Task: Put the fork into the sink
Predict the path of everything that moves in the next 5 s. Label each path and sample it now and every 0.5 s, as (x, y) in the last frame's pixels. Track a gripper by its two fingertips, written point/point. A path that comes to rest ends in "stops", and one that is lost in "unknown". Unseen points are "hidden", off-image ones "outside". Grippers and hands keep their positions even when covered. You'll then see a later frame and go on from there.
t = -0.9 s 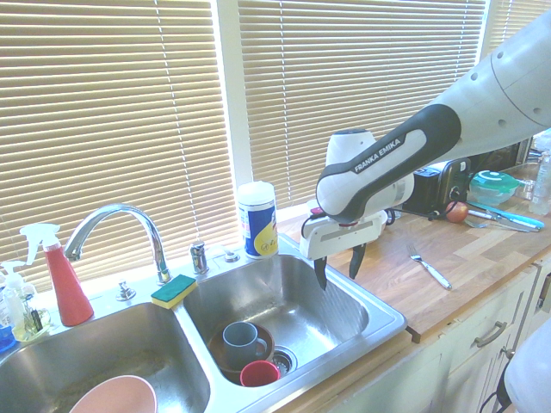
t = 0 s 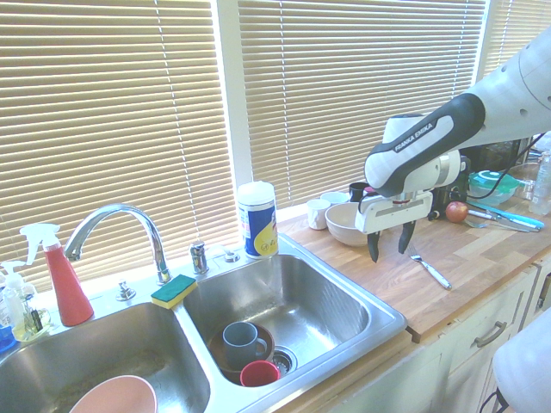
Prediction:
silver fork: (429, 267) (429, 267) (429, 267) (429, 267) (429, 269) (427, 269) (376, 244) (330, 259) (290, 293) (278, 314) (285, 328)
robot gripper: (375, 262)/(401, 253) (415, 275)/(442, 267) (428, 284)/(455, 276) (426, 284)/(449, 276) (431, 282)/(444, 277) (432, 280)/(440, 277) (383, 254)/(390, 251) (336, 269)/(343, 266) (295, 303)/(302, 299) (283, 324)/(289, 320) (290, 338)/(297, 333)

